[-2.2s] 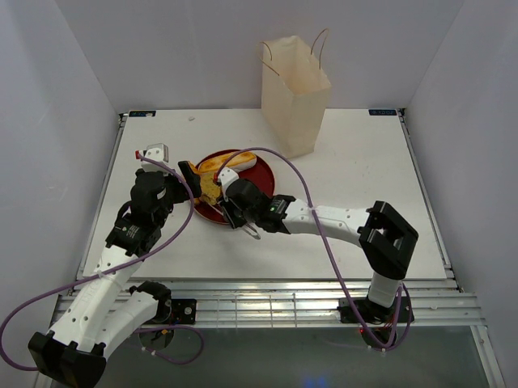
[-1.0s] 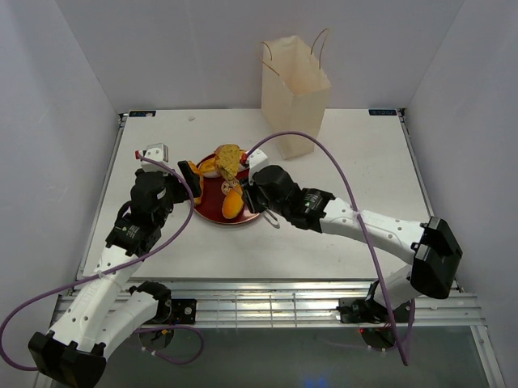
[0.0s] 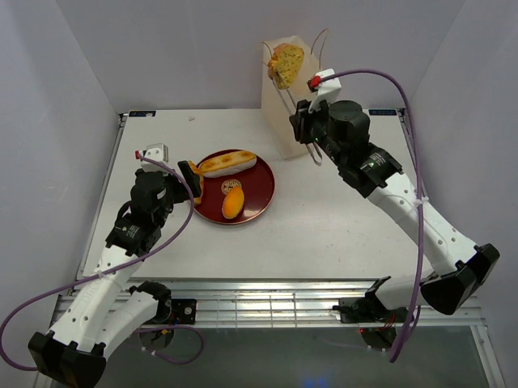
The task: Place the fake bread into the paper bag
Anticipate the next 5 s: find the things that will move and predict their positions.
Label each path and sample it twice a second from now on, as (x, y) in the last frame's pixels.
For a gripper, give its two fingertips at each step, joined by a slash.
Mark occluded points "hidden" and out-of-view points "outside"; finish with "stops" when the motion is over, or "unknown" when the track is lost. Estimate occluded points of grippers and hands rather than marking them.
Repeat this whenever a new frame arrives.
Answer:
seeded bread slice: (286, 65) (298, 65) hidden hidden hidden hidden hidden hidden hidden hidden hidden
metal tongs: (298, 119) (309, 109) (309, 100) (312, 100) (306, 117) (279, 149) (252, 176) (231, 191) (226, 190) (223, 197) (222, 200)
robot's right gripper: (290, 117)/(299, 114) (304, 103)/(312, 101) (298, 103)/(316, 97) (303, 99)/(322, 93) (297, 122)/(313, 115) (268, 156)/(281, 147) (246, 180)/(258, 170) (223, 195)/(234, 186) (216, 193)/(229, 187) (213, 199)/(226, 195) (213, 202)/(226, 198)

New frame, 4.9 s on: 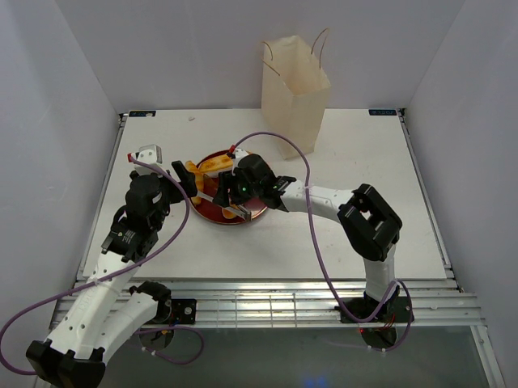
orange croissant: (196, 181) (196, 181) (193, 181) (192, 140) (227, 89) (288, 54) (294, 50) hidden (293, 92) stops
metal tongs: (222, 200) (220, 203) (219, 203) (229, 173) (261, 141) (309, 112) (312, 101) (312, 98) (317, 100) (329, 142) (327, 199)
robot's right gripper: (214, 202)/(226, 198) (213, 205)/(225, 202) (213, 203)/(222, 201) (221, 173)/(229, 170) (255, 141)/(265, 136) (301, 109)/(312, 107) (306, 100)/(317, 99) (303, 99)/(321, 96) (310, 92)/(329, 88) (321, 143)/(339, 139) (319, 201)/(334, 200)

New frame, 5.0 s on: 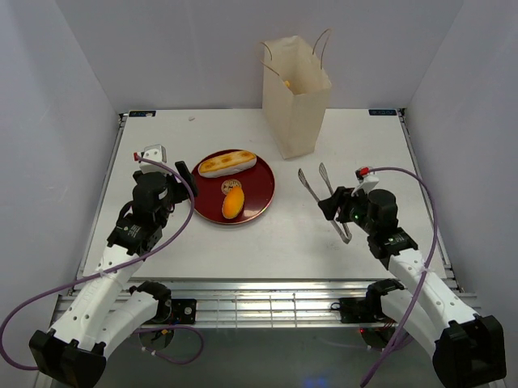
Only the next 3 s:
metal tongs: (327, 203) (324, 210) (320, 217) (315, 221) (311, 222) stops
robot's right gripper: (319, 201)/(334, 200) (316, 209)/(329, 209) (314, 214)/(327, 215) (311, 218)/(327, 220) (309, 208)/(327, 208) (329, 159)/(355, 160) (333, 172)/(359, 174)

